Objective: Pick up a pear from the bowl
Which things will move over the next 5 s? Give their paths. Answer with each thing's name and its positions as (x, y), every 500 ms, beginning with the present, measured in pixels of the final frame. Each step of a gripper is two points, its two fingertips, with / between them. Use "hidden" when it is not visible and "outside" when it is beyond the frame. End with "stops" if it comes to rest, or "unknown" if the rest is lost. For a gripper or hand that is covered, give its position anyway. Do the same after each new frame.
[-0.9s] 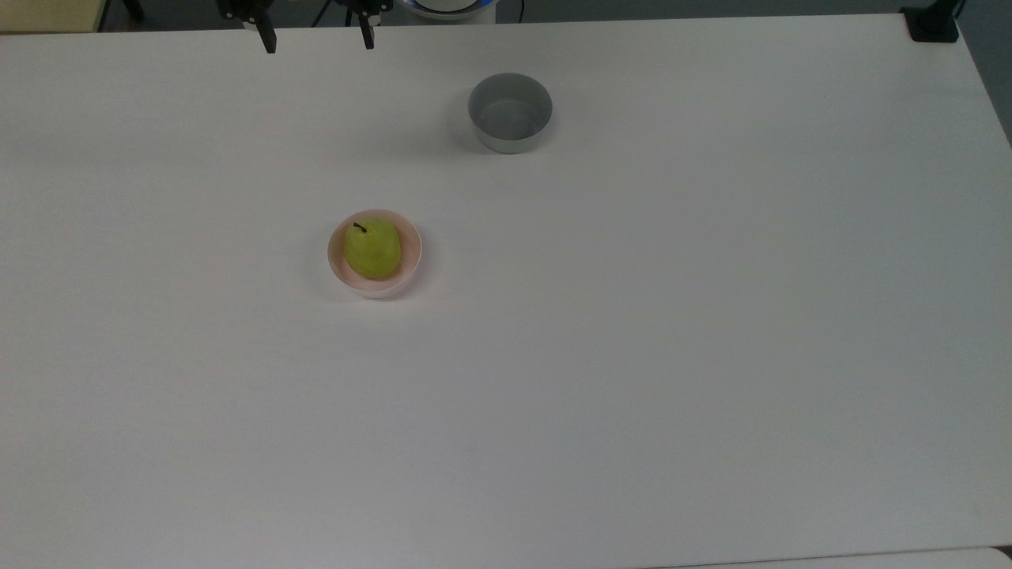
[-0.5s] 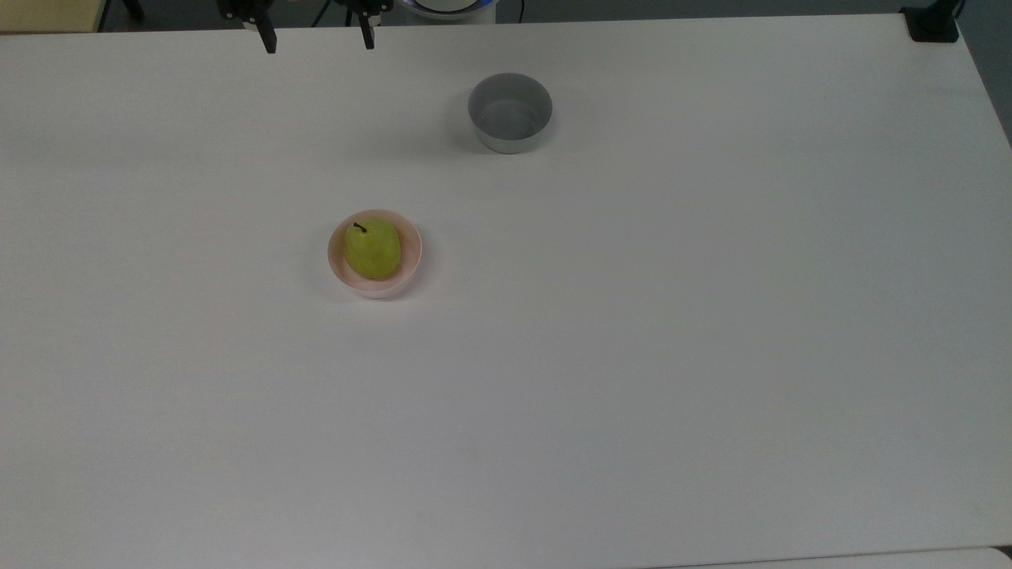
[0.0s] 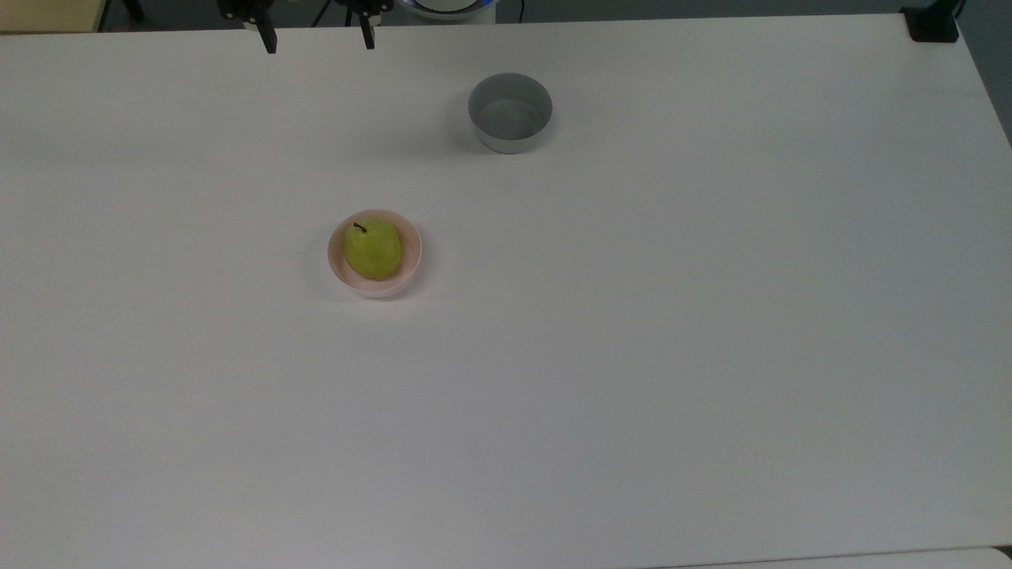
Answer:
green pear: (373, 250) (373, 250) (373, 250) (373, 250) (373, 250) (373, 250) (375, 249) (376, 248) (371, 244) (363, 211) (351, 153)
gripper: (277, 46)/(366, 42) (272, 50)/(361, 36) (268, 53)/(355, 34) (277, 83)/(359, 62) (305, 169)/(380, 150) (328, 216)/(399, 197) (341, 239)/(402, 223) (353, 242)/(392, 232) (350, 241)/(389, 231) (339, 209)/(380, 198) (323, 140)/(368, 128)

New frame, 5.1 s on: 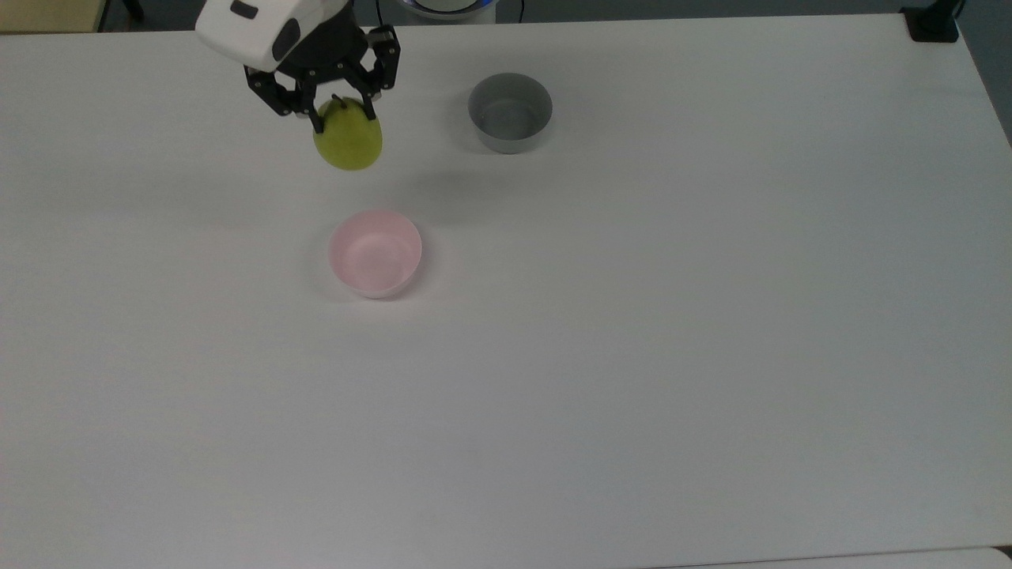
green pear: (348, 134) (293, 81) (217, 79) (163, 125) (136, 176) (152, 214) (158, 228) stops
gripper: (320, 122)/(366, 110) (262, 69)/(310, 58) (184, 64)/(231, 48) (125, 117)/(174, 107) (101, 171)/(146, 166) (130, 212)/(169, 208) (127, 218)/(169, 213) (93, 199)/(167, 190) (111, 91)/(195, 80) outside (283, 19)/(373, 12)

